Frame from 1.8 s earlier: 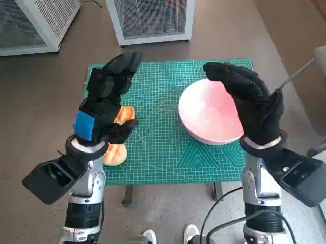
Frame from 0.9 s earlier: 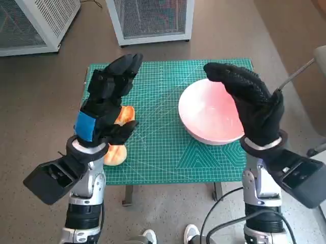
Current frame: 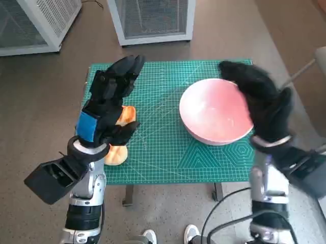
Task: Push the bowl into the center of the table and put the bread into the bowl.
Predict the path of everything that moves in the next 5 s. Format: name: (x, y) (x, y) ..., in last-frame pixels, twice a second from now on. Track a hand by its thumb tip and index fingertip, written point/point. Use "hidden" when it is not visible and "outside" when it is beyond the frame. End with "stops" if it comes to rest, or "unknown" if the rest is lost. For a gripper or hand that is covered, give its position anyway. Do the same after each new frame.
pink bowl: (216, 112) (216, 112) (216, 112) (216, 112) (216, 112) (213, 112) (205, 113) (197, 114) (190, 115) (184, 116) (180, 118)
hand on the left: (138, 123)/(143, 57) (137, 123)/(142, 57) (137, 123)/(141, 57) (135, 123)/(139, 57) (134, 123)/(137, 59) (132, 124)/(135, 60) (131, 125)/(134, 61) (131, 125)/(132, 62) (129, 125)/(130, 62) (127, 126)/(127, 63) (124, 127)/(123, 65)
hand on the right: (288, 89)/(220, 65) (312, 83)/(273, 50) (325, 77)/(302, 48) (319, 78)/(292, 65) (309, 86)/(281, 79) (302, 90)/(274, 83) (289, 86)/(262, 80) (277, 82)/(250, 77) (266, 78)/(240, 74) (257, 75)/(230, 71) (251, 72)/(224, 70)

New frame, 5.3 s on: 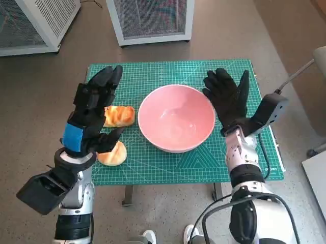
long ridged bread loaf: (116, 116) (116, 116) (116, 116) (116, 116) (116, 116) (116, 116) (116, 116) (116, 116) (116, 116) (115, 117) (113, 108)
hand on the left: (122, 129)/(120, 67) (115, 129)/(112, 67) (105, 116)/(92, 56) (106, 119)/(103, 65) (107, 123)/(114, 74) (109, 125)/(123, 82) (112, 126)/(124, 87) (115, 127)/(125, 91) (118, 128)/(127, 101) (119, 127)/(127, 105) (117, 119)/(124, 95)
hand on the right: (247, 71)/(220, 69) (259, 47)/(226, 41) (272, 53)/(230, 37) (279, 62)/(227, 42) (285, 72)/(223, 47) (291, 80)/(221, 52) (291, 80)/(220, 52) (290, 80)/(220, 53) (291, 81)/(221, 53) (293, 84)/(223, 55) (294, 84)/(223, 55)

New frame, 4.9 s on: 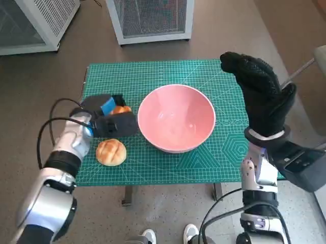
long ridged bread loaf: (113, 114) (113, 81) (137, 84) (162, 97) (175, 108) (175, 118) (172, 125) stops
hand on the left: (117, 125)/(124, 102) (117, 96)/(123, 67) (138, 98)/(151, 67) (156, 111)/(176, 77) (159, 120)/(181, 79) (157, 130)/(180, 81) (130, 140)/(149, 84) (103, 161)/(119, 103) (97, 175)/(113, 119) (99, 178)/(115, 126) (103, 178)/(119, 129)
hand on the right: (293, 84)/(223, 55) (295, 84)/(224, 54) (294, 85)/(222, 56) (293, 87)/(222, 58) (295, 88)/(224, 59) (294, 89)/(224, 60) (293, 91)/(222, 62) (292, 92)/(221, 63) stops

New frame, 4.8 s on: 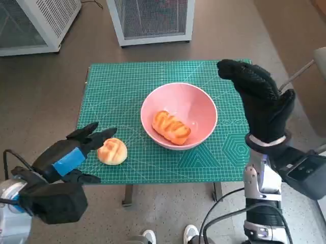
round bread bun: (112, 152) (112, 152) (112, 152) (112, 152) (111, 151) (108, 147) (109, 129) (128, 107) (159, 96) (173, 102) (186, 108)
hand on the left: (100, 180)/(117, 130) (108, 175)/(121, 129) (115, 171)/(126, 129) (117, 168)/(129, 133) (117, 165)/(129, 138) (113, 160)/(124, 137) (116, 142)/(125, 118) (135, 122)/(147, 97) (162, 112)/(180, 84) (167, 115)/(186, 79) (171, 118)/(193, 73)

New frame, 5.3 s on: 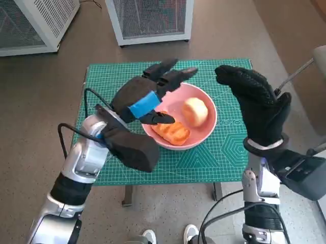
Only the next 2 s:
round bread bun: (195, 112) (185, 114) (183, 112) (184, 116) (184, 116)
hand on the left: (174, 120)/(197, 70) (165, 120)/(175, 55) (150, 108)/(144, 34) (131, 100)/(120, 24) (121, 100)/(113, 23)
hand on the right: (288, 94)/(217, 69) (291, 94)/(218, 68) (298, 88)/(221, 60) (309, 74)/(224, 42) (314, 64)/(226, 30)

